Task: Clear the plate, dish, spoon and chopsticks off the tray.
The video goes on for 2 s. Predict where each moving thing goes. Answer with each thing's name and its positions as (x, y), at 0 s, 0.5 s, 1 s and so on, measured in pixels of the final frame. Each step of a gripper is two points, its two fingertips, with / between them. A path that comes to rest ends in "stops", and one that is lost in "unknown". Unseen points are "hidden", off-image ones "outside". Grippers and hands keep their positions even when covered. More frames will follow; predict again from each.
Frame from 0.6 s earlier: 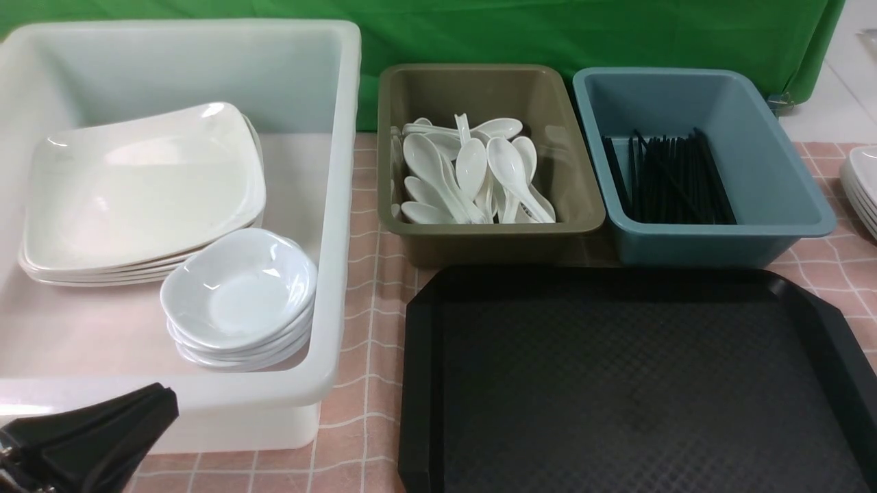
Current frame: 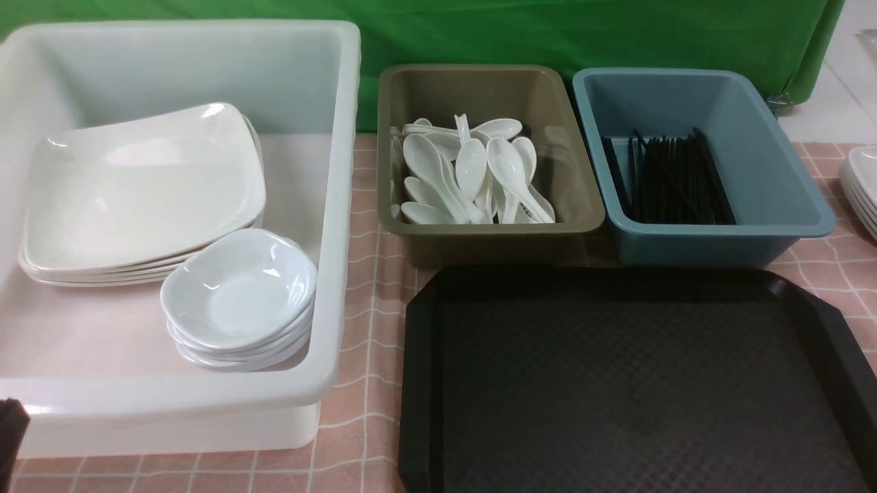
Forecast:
robot's left gripper: (13, 411)/(15, 411) outside stops

